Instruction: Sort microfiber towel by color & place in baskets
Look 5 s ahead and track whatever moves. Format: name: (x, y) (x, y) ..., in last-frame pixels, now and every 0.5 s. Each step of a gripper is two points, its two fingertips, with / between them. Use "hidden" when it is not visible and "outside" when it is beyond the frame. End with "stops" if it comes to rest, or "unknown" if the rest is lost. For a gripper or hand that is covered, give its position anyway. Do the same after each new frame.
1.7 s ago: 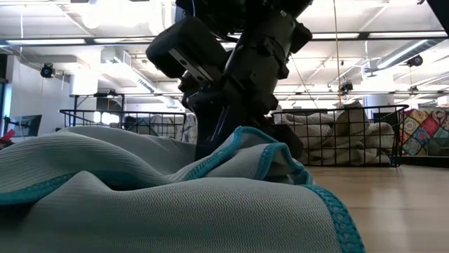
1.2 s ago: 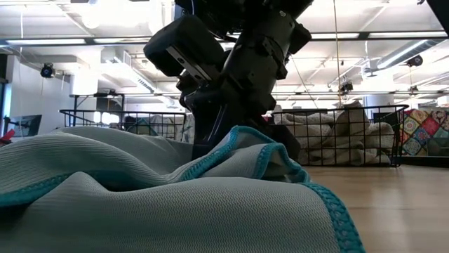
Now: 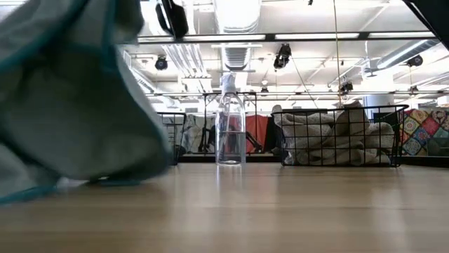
teal-edged microfiber towel: (74, 102) (104, 84) (131, 78) (156, 80) (159, 100) (147, 129) (146, 144) stops
robot's right gripper: outside outside outside outside (157, 43)/(157, 43) (150, 66)/(151, 67) (144, 63)/(148, 72) (190, 63)/(195, 71) outside outside outside

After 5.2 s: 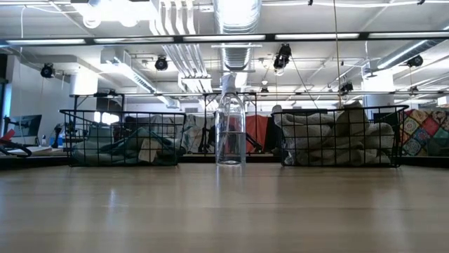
teal-edged microfiber towel: hidden hidden hidden hidden hidden (310, 83) (238, 40) (179, 38) (160, 52) (159, 75) (161, 91)
gray waffle towel: hidden hidden hidden hidden (447, 167) (438, 173) stops
robot's right gripper: outside outside outside outside outside (342, 25)/(343, 26) outside outside (159, 2)/(159, 3) (163, 20)/(163, 21) (163, 37)/(163, 37)

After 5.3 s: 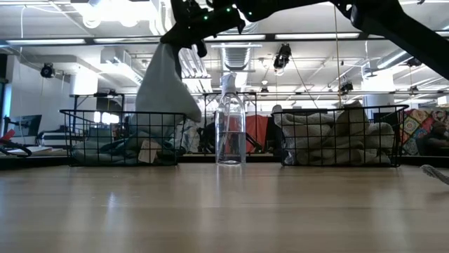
teal-edged microfiber towel: (164, 97) (166, 109) (166, 111) stops
robot's right gripper: (162, 37)/(163, 38) (174, 63)/(178, 66) (168, 63)/(171, 67) (243, 81)/(245, 85) (262, 40)/(266, 47) outside outside outside outside outside outside

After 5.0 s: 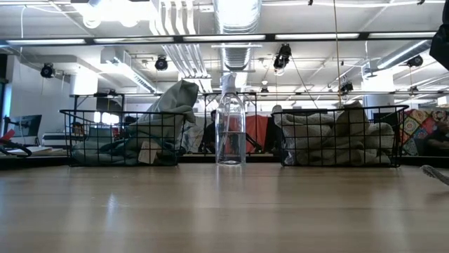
gray waffle towel: (436, 174) (436, 174) (436, 174) (436, 175) (424, 167) (387, 120) (339, 53) (311, 22) (321, 24) (327, 31) (327, 34)
robot's right gripper: outside outside outside outside outside outside (343, 1)/(344, 4) outside outside (331, 3)/(333, 3) (332, 5)/(333, 5)

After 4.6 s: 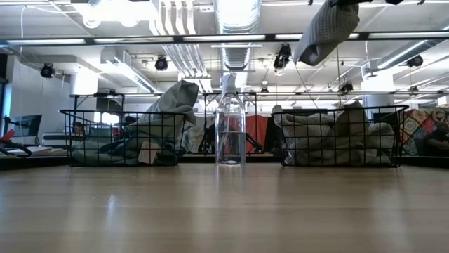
gray waffle towel: (326, 31) (327, 35) (325, 50) (347, 100) (361, 124) stops
robot's right gripper: (331, 3)/(333, 3) (332, 7)/(333, 6) (329, 22)/(330, 22) (328, 30)/(334, 29) (307, 43)/(312, 45) (255, 25)/(258, 31) (200, 3)/(204, 12) outside/(199, 4) outside (240, 11)/(243, 15) (241, 15)/(245, 19)

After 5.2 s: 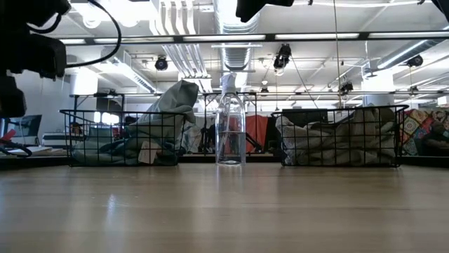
teal-edged microfiber towel: hidden hidden hidden hidden hidden hidden hidden hidden (116, 69) (140, 55) (180, 33)
robot's right gripper: (242, 16)/(245, 20) (242, 16)/(245, 20) (242, 16)/(245, 20) (251, 20)/(253, 23) (262, 24)/(263, 26) (266, 25)/(266, 27) (266, 25)/(266, 27) (266, 25)/(265, 27) (266, 25)/(265, 27) (270, 26)/(269, 28) (271, 24)/(270, 26)

